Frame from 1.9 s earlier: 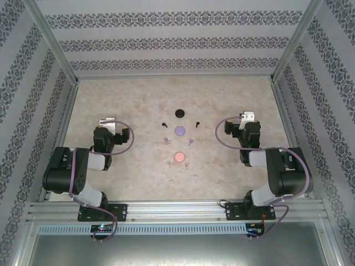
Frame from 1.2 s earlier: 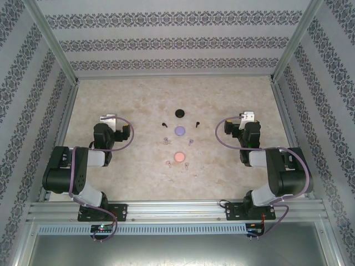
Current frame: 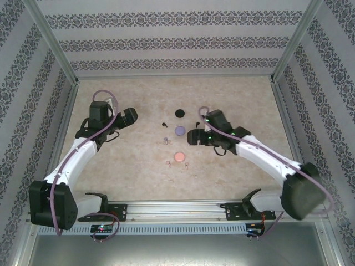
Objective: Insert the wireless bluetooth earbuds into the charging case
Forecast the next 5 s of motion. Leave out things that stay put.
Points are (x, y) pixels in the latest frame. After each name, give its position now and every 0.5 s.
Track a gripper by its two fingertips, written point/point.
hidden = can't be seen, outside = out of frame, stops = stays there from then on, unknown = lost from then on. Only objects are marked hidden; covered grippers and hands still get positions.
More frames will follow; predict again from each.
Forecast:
pink charging case: (180, 157) (180, 157) (180, 157) (180, 157) (180, 157) (180, 152) (180, 130) (181, 126) stops
robot's left gripper: (119, 120)/(135, 114) (120, 126)/(136, 119) (120, 128)/(136, 121) (122, 128)/(137, 121) (123, 128)/(138, 121) (123, 129)/(137, 120) (136, 128)/(148, 122) (158, 129)/(168, 128) (170, 128)/(176, 128) (175, 128)/(180, 128) (176, 126)/(180, 126)
robot's right gripper: (191, 137)/(207, 137) (178, 155)/(191, 151) (177, 157)/(190, 153) (174, 158)/(187, 154) (175, 159)/(186, 156) (176, 158)/(185, 156) (176, 130)/(185, 133) (180, 122)/(185, 129) (179, 121)/(183, 129) stops

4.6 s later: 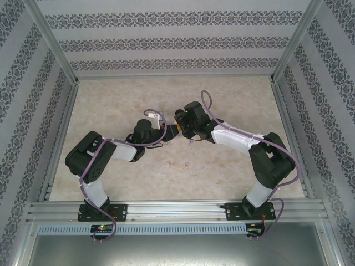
pink charging case: (179, 125) (179, 124) (180, 123) (180, 121) (183, 124) (187, 127) (189, 128) stops
robot's left gripper: (175, 128)/(180, 128) (176, 126)/(180, 126) (179, 126)/(180, 126) (179, 123)/(180, 123) (186, 119)/(187, 119) (188, 128)/(188, 128) (189, 131)/(190, 131) stops
robot's right gripper: (177, 120)/(181, 128) (177, 120)/(181, 128) (177, 120)/(181, 129) (189, 106)/(196, 120) (203, 120)/(215, 128) (197, 129)/(210, 131) (191, 132)/(202, 133) (193, 129)/(203, 130) (198, 131)/(208, 133) (197, 131)/(203, 131) (196, 129)/(200, 129)

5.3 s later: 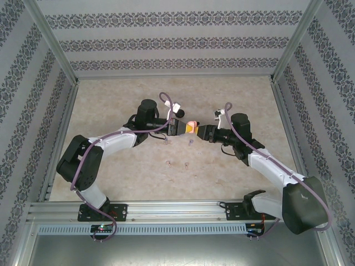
pink charging case: (191, 127) (191, 127) (192, 126) (192, 124) (191, 124) (189, 125) (187, 126) (185, 127) (184, 127) (179, 127) (168, 124)
robot's left gripper: (191, 128)/(191, 129) (191, 129)/(191, 129) (191, 128)/(192, 128) (189, 126)/(193, 127) (177, 116)/(186, 123) (175, 124)/(181, 130) (179, 127)/(182, 132) (181, 129)/(184, 131) (183, 129)/(184, 130) (183, 130)/(184, 131) (170, 121)/(171, 122)
robot's right gripper: (195, 130)/(199, 130) (194, 130)/(197, 130) (194, 128)/(194, 128) (195, 126)/(195, 126) (196, 118)/(196, 118) (194, 127)/(194, 127) (191, 128)/(191, 128) (188, 127)/(188, 127) (188, 127)/(188, 127) (187, 127)/(192, 124) (200, 126)/(212, 123)

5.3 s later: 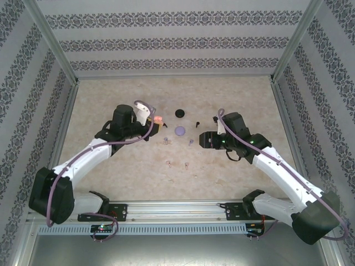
pink charging case: (158, 121) (153, 113) (149, 106) (146, 102) (143, 98) (142, 97) (141, 97) (141, 97) (142, 97) stops
robot's left gripper: (158, 124)/(160, 125) (152, 115)/(154, 117) (152, 110)/(154, 112) (147, 103)/(150, 105) (144, 100)/(146, 101) (143, 99)/(145, 101) (143, 99)/(145, 101) (143, 99)/(145, 101) (144, 99)/(146, 101) stops
robot's right gripper: (201, 139)/(213, 139) (192, 144)/(204, 146) (176, 142)/(188, 143) (167, 156)/(177, 153) (166, 162)/(174, 159) (165, 164)/(173, 161) (165, 163)/(173, 162) (167, 162)/(173, 162) (167, 162)/(172, 162) (168, 162)/(170, 162) (175, 157)/(177, 157)

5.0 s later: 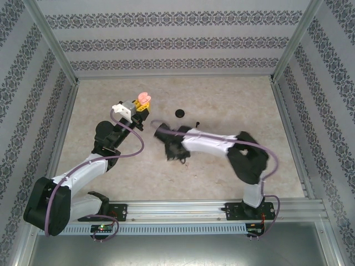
pink charging case: (144, 99) (150, 104) (157, 102) (163, 104) (165, 105) (165, 106) (165, 106) (165, 106) (165, 106) (165, 105) (164, 103)
robot's left gripper: (146, 101)/(148, 102) (151, 107)/(153, 108) (158, 105)/(159, 107) (164, 108)/(165, 110) (165, 109)/(167, 111) (166, 109)/(167, 111) (166, 109)/(167, 111) (166, 109)/(167, 112) (166, 110)/(167, 112) (166, 108)/(167, 111) (165, 105)/(166, 108)
robot's right gripper: (176, 156)/(178, 156) (184, 110)/(186, 110) (178, 98)/(180, 98) (166, 101)/(168, 100) (164, 102)/(167, 101) (164, 103)/(166, 102) (164, 103)/(166, 102) (165, 103)/(166, 103) (163, 108)/(164, 107) (163, 109)/(174, 103) (192, 104)/(204, 105)

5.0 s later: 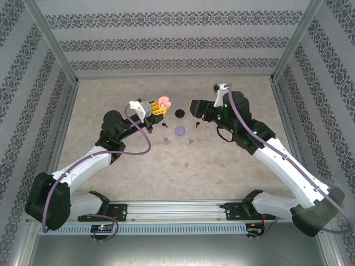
pink charging case: (164, 103) (160, 103) (155, 103) (154, 103) (154, 103) (154, 103) (154, 103) (155, 103) (157, 103) (159, 104) (161, 104)
pink earbud: (165, 105) (161, 105) (157, 104) (155, 105) (155, 105) (155, 105) (156, 105) (156, 105) (158, 105) (161, 106) (162, 106)
robot's left gripper: (165, 105)/(166, 108) (158, 105)/(160, 107) (155, 104)/(157, 106) (155, 105)/(157, 107) (155, 106)/(157, 108) (155, 106)/(157, 108) (155, 106)/(157, 108) (155, 105)/(157, 108) (156, 104)/(158, 106) (158, 105)/(159, 108) (164, 104)/(166, 107)
robot's right gripper: (192, 103)/(204, 104) (185, 153)/(197, 154) (182, 161)/(193, 162) (183, 162)/(190, 162) (183, 163)/(189, 163) (183, 163)/(189, 163) (184, 163)/(190, 163) (186, 163)/(189, 163) (189, 151)/(192, 152) (195, 114)/(198, 115) (185, 88)/(188, 89)

